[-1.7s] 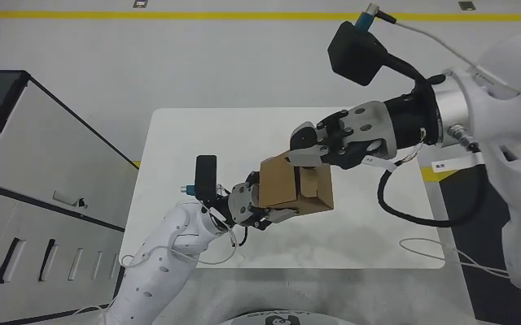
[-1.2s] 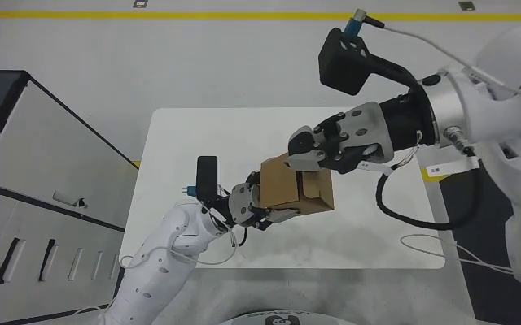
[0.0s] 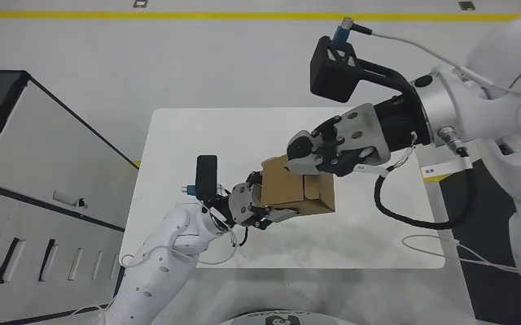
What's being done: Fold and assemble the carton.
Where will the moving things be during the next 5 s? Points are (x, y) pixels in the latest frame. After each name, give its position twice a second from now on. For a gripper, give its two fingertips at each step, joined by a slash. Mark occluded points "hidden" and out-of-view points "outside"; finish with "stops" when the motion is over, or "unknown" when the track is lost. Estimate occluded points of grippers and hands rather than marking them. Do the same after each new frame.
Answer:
brown cardboard carton: (298, 184) (306, 183) (310, 179) (308, 172) (307, 169) (307, 165) (304, 160) (301, 156) (298, 158) stops
left gripper: (299, 211)/(282, 171) (298, 210)/(282, 170) (296, 207)/(279, 167) (291, 202)/(275, 163) (290, 198)/(274, 160) (290, 195)/(273, 157) (288, 190)/(270, 154) (288, 187)/(268, 152) (291, 189)/(270, 153) stops
right gripper: (285, 167)/(288, 154) (282, 159)/(286, 145) (295, 138)/(300, 123) (342, 105)/(334, 91) (377, 84)/(357, 83) (372, 76)/(363, 97) (363, 90)/(360, 118) (350, 112)/(351, 133) (339, 122)/(343, 138) (332, 133)/(340, 145) (335, 140)/(345, 149)

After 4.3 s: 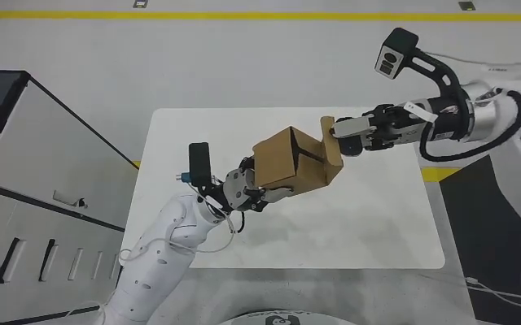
brown cardboard carton: (296, 159) (299, 160) (301, 161) (302, 162) (299, 163) (297, 163) (297, 164) (298, 165) (298, 167) stops
left gripper: (293, 190)/(272, 154) (294, 190)/(272, 153) (295, 190)/(273, 153) (297, 191)/(275, 153) (297, 192)/(275, 153) (298, 192)/(276, 153) (300, 193)/(277, 153) (300, 196)/(278, 155) (299, 198)/(277, 156) stops
right gripper: (331, 130)/(338, 144) (334, 137)/(343, 147) (336, 143)/(346, 150) (335, 146)/(346, 152) (328, 147)/(338, 152) (321, 146)/(331, 150) (315, 145)/(326, 148) (312, 145)/(323, 148) stops

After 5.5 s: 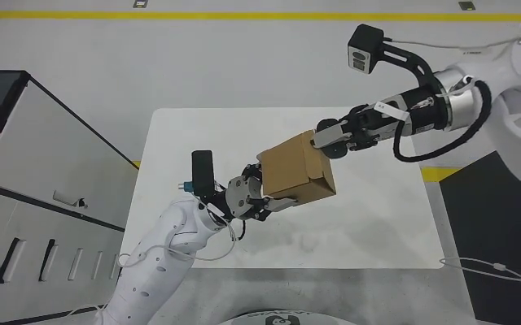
right gripper: (311, 142)/(320, 145) (312, 146)/(323, 149) (312, 147)/(323, 149) (312, 147)/(323, 150) (315, 147)/(326, 151) (316, 148)/(327, 152) (316, 151)/(328, 154) (316, 153)/(328, 156) stops

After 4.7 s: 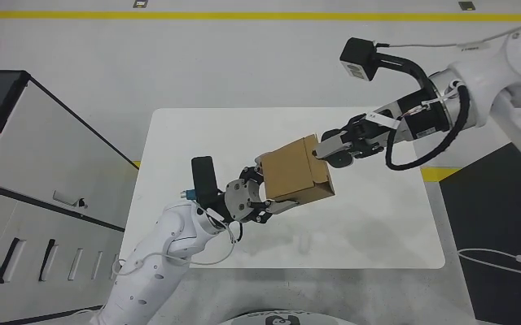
right gripper: (313, 153)/(325, 154) (313, 155)/(325, 156) (313, 156)/(324, 157) (313, 158)/(324, 159) (314, 161)/(325, 161) (313, 162)/(324, 161) (312, 160)/(322, 161) (310, 159)/(321, 160) (310, 156)/(320, 159) (308, 155)/(317, 157) (305, 154)/(314, 156)

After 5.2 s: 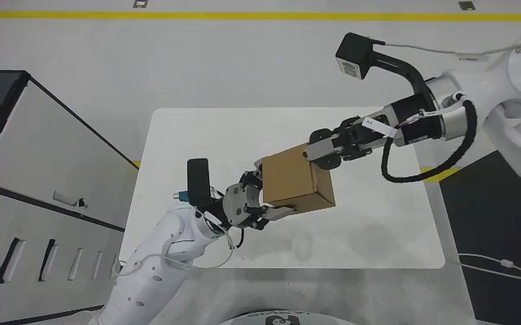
brown cardboard carton: (297, 179) (296, 178) (296, 177) (294, 175) (294, 174) (283, 168) (281, 167) (277, 162) (274, 150) (273, 139) (271, 134)
left gripper: (296, 210)/(274, 164) (295, 208)/(273, 163) (294, 207)/(273, 163) (292, 205)/(272, 161) (292, 205)/(272, 161) (281, 201)/(261, 160) (278, 199)/(260, 160) (271, 190)/(262, 155) (267, 175)/(263, 143) (266, 161)/(263, 133) (264, 155)/(263, 127)
right gripper: (304, 154)/(313, 155) (303, 148)/(312, 151) (302, 143)/(311, 146) (309, 123)/(318, 132) (321, 110)/(324, 131) (340, 98)/(333, 126) (348, 95)/(336, 126) (346, 100)/(337, 128) (340, 121)/(335, 124) (333, 142)/(331, 115) (329, 154)/(327, 113)

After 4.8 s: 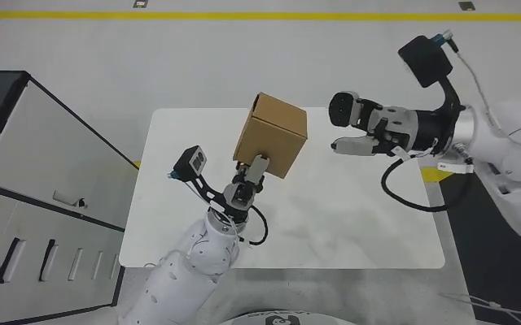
brown cardboard carton: (271, 135) (272, 131) (274, 132) (276, 133) (278, 135) (278, 135) (280, 133) (285, 131) (295, 127) (305, 123) (311, 120)
left gripper: (264, 156)/(262, 128) (265, 153)/(263, 125) (268, 153)/(266, 126) (270, 155)/(268, 127) (272, 158)/(269, 130) (271, 158)/(269, 130) (268, 163)/(268, 130) (261, 168)/(263, 131) (237, 169)/(239, 133) (212, 170)/(215, 135) (198, 171)/(201, 136)
right gripper: (331, 146)/(331, 110) (325, 166)/(322, 119) (319, 161)/(313, 121) (306, 164)/(305, 122) (292, 161)/(296, 119) (285, 157)/(291, 119) (289, 154)/(295, 118) (295, 149)/(300, 118) (313, 135)/(309, 122) (331, 121)/(318, 126) (342, 113)/(323, 128)

